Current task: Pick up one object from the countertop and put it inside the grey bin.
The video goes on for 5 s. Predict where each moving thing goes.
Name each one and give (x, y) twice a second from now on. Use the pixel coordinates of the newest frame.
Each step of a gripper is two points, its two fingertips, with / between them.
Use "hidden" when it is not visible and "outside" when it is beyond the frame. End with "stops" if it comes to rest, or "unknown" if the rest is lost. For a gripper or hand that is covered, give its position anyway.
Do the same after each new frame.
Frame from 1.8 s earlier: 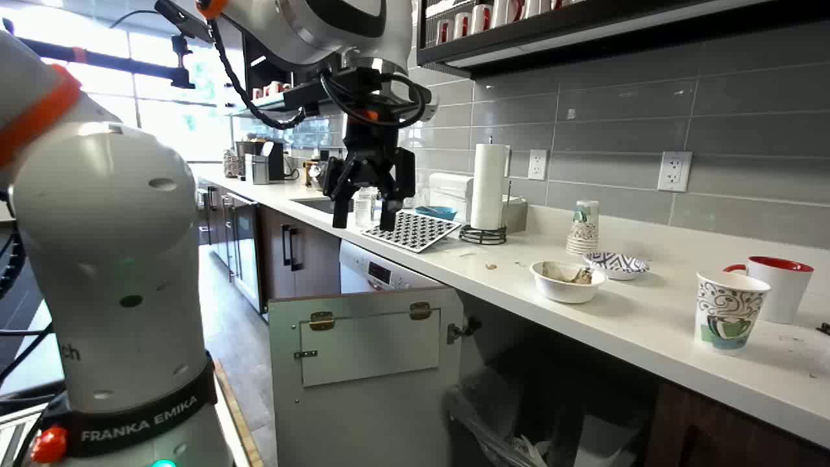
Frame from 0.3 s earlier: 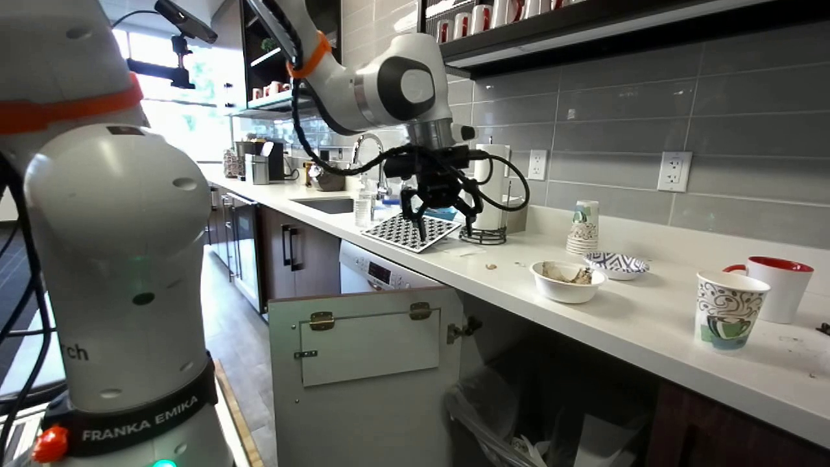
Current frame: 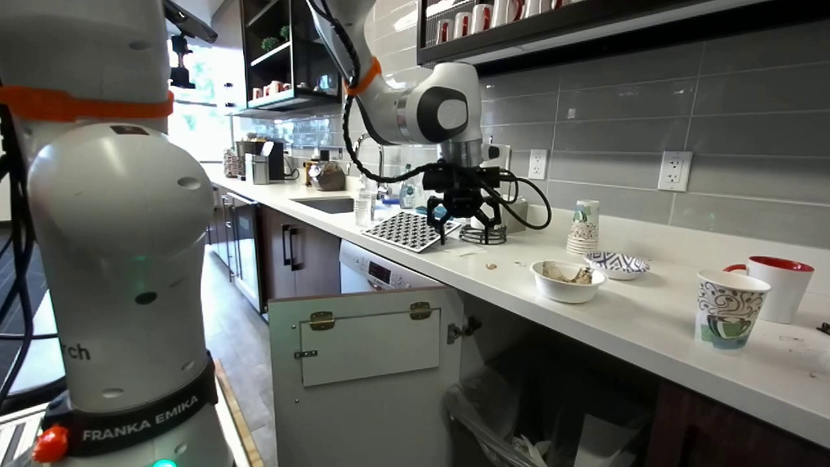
gripper: (485, 243)/(445, 243) (482, 247)/(447, 246) (483, 251)/(450, 248) (492, 254)/(460, 251) (500, 259)/(471, 255) (503, 264)/(481, 260) (494, 263)/(489, 262) (491, 263)/(491, 263) (499, 260)/(489, 258) (505, 266)/(481, 261) (497, 267)/(488, 265)

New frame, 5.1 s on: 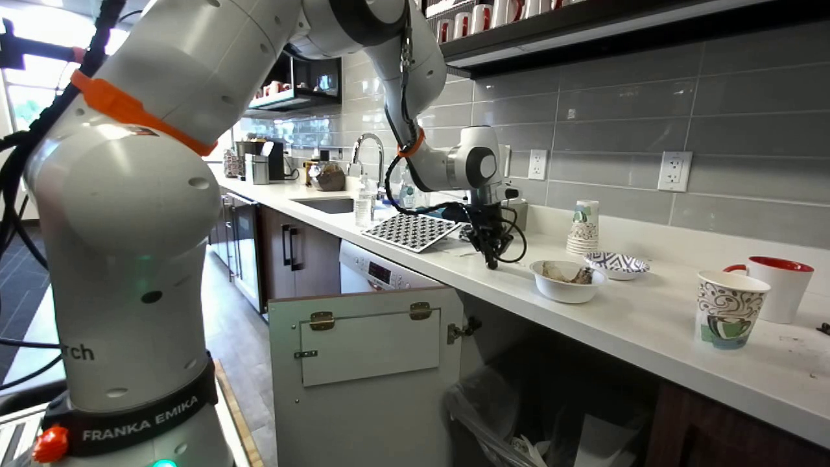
small brown scrap: (490, 266) (481, 270) stops
gripper: (495, 267)/(490, 266) (490, 266)/(490, 266) (475, 260)/(474, 260) (471, 264)/(460, 261) (476, 264)/(450, 257) (482, 268)/(455, 261) (481, 271)/(468, 267) (478, 272)/(473, 271) (479, 272)/(474, 271) (489, 272)/(467, 267) (492, 273)/(466, 267)

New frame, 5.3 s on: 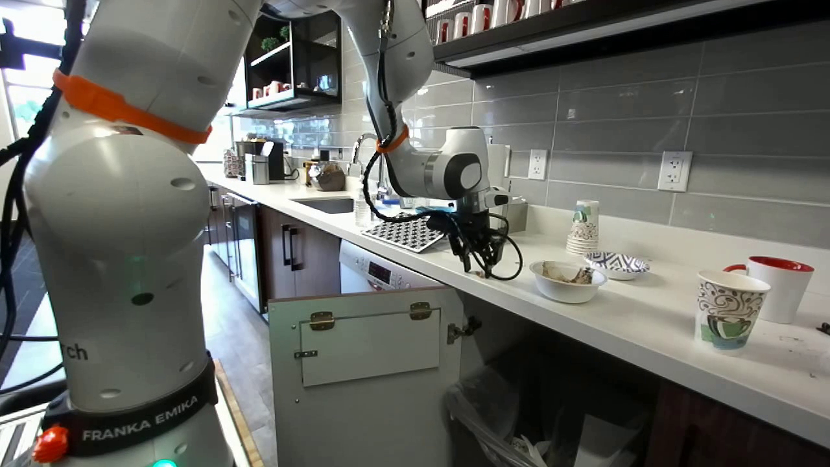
small brown scrap: (480, 275) (477, 274) (478, 271) (477, 264) (471, 256) (435, 263) (429, 290) (430, 322) (435, 344) (441, 361) (447, 378)
gripper: (489, 275)/(468, 270) (475, 271)/(473, 271) (474, 271)/(474, 271) (476, 259)/(475, 259) (467, 252)/(466, 252) (434, 256)/(434, 256) (401, 288)/(401, 288) (415, 322)/(415, 322) (427, 327)/(427, 327) (434, 339)/(433, 339) (440, 370)/(440, 370)

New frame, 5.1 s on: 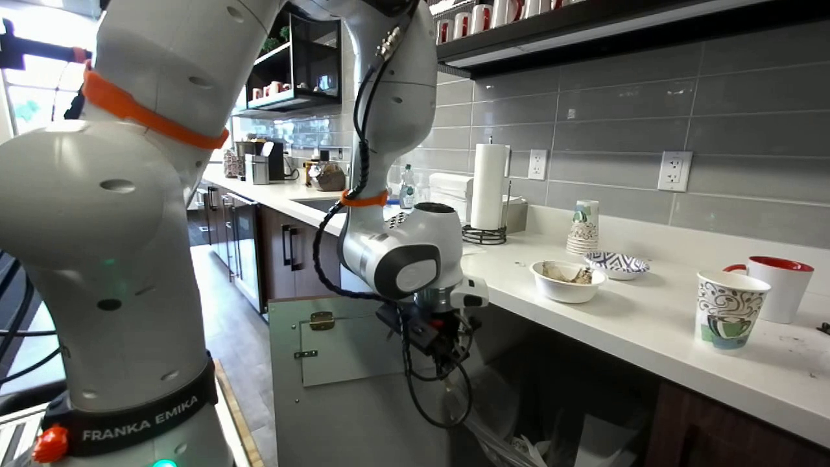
gripper: (441, 374)/(441, 373) (459, 397)/(459, 396) (478, 402)/(478, 401) (492, 401)/(492, 400) (500, 402)/(500, 402) (508, 407)/(497, 396) (507, 411)/(482, 386) (469, 421)/(442, 394) (439, 392)/(410, 369) (428, 343)/(402, 327) (441, 302)/(414, 292)

